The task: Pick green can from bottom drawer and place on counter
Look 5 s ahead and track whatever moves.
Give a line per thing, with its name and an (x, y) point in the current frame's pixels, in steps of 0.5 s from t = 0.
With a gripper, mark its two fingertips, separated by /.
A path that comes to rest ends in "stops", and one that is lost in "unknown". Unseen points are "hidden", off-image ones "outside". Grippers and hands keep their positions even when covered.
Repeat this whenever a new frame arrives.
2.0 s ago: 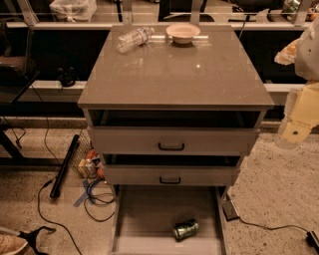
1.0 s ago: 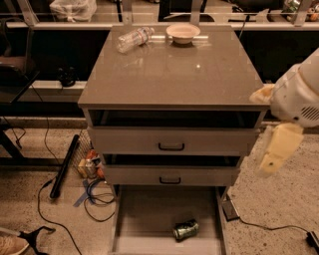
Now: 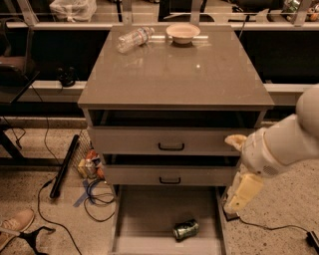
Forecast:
robot gripper with yellow fingers: (225, 140)/(227, 211) (214, 162)/(216, 221) (208, 170)/(212, 226) (204, 174)/(210, 228) (200, 180)/(207, 231) (196, 185)/(205, 233) (194, 190)/(204, 236) (190, 195)/(202, 239) (187, 201)/(199, 243) (181, 204)/(194, 245) (179, 208)/(190, 245)

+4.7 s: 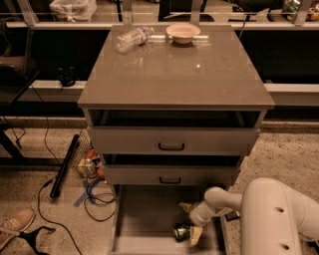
green can: (186, 230) (186, 230) (188, 227) (190, 223) (196, 221) (202, 219) (207, 214) (217, 206) (225, 201) (234, 193) (249, 176)
robot gripper with yellow fingers: (179, 204)/(192, 245) (179, 210)/(189, 245) (181, 212)/(189, 241) (185, 213)/(190, 235) (191, 212)/(194, 233) (196, 209)/(201, 230) (201, 204)/(207, 225) (210, 196)/(218, 218) (217, 190)/(226, 214) (225, 181)/(236, 205) (238, 162)/(249, 190)

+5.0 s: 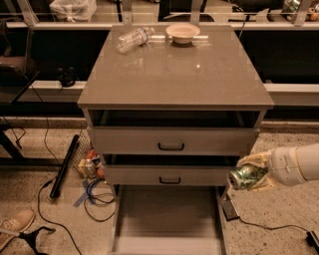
green can: (249, 176) (262, 165) (276, 153) (290, 126) (289, 109) (285, 97) (278, 82) (267, 70) (249, 68) (238, 68) (228, 67)
robot gripper with yellow fingers: (238, 162)/(249, 190) (252, 150)/(263, 179) (267, 137)/(277, 168) (280, 110)/(290, 142) (281, 94)/(286, 126) (277, 82)/(279, 115) (271, 68)/(272, 99) (263, 56)/(261, 86) (249, 52)/(242, 80) (238, 53)/(231, 79) (228, 53)/(219, 77)

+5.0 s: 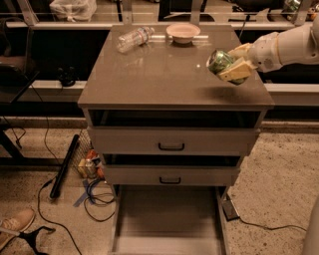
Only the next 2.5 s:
green can: (228, 67) (222, 68) (215, 68) (210, 68) (205, 71) (203, 72)
robot gripper with yellow fingers: (228, 53)/(219, 77) (221, 54)/(213, 77) (215, 55)/(207, 78) (210, 56)/(202, 78) (205, 58)/(197, 78) (209, 52)/(199, 88)

